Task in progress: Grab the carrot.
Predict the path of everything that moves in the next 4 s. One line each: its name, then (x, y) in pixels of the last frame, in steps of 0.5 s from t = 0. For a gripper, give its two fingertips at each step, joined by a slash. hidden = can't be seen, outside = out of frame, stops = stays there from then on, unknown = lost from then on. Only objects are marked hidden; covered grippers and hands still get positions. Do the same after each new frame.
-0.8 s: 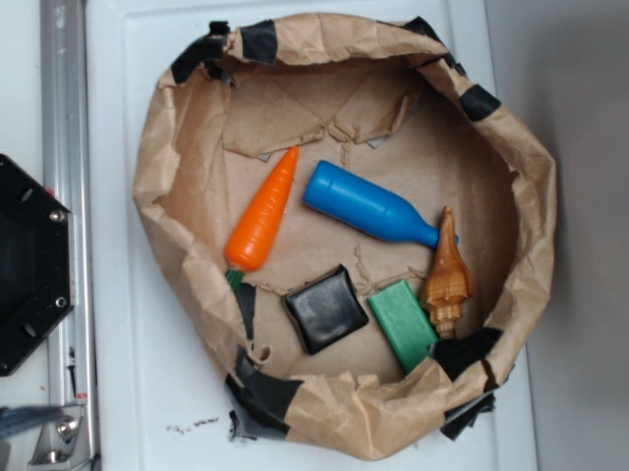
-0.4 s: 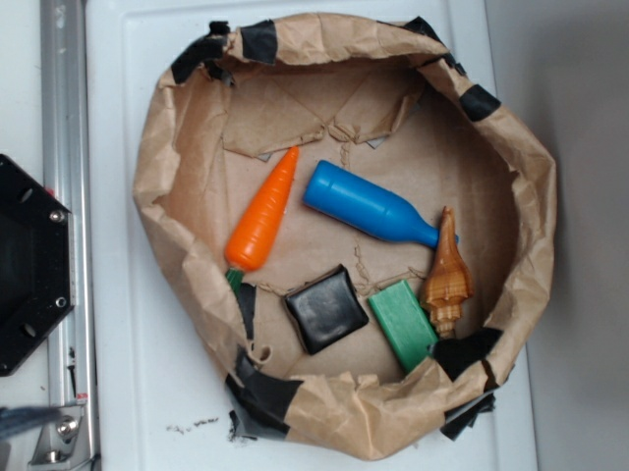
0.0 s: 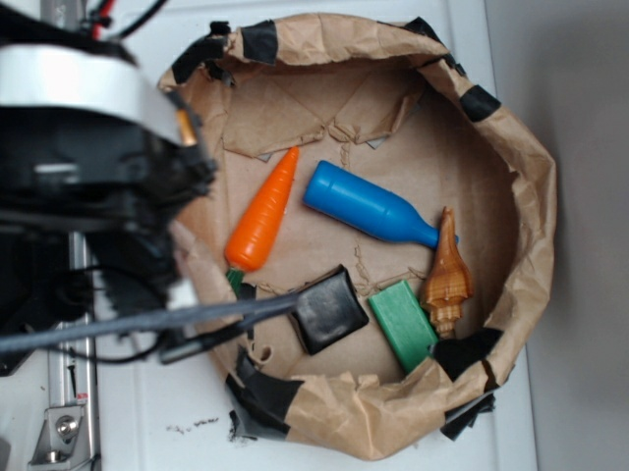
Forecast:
orange toy carrot: (261, 215) (261, 215) (263, 217) (273, 219) (283, 222) (285, 223) (287, 223) (286, 227) (277, 228)
blue plastic bottle: (372, 206) (372, 206) (372, 206) (379, 208) (389, 212) (393, 220) (394, 225) (395, 230) (395, 241)
black square pouch: (326, 309) (326, 309) (324, 308) (322, 308) (325, 309) (328, 313) (332, 321) (339, 331) (340, 331)
robot's right gripper: (133, 166)/(162, 286) (243, 177)/(294, 267) (253, 194)/(288, 271) (251, 229)/(277, 288) (265, 242)/(280, 278) (279, 236)/(291, 263) (270, 229)/(309, 288) (261, 245)/(293, 303) (274, 209)/(286, 283)

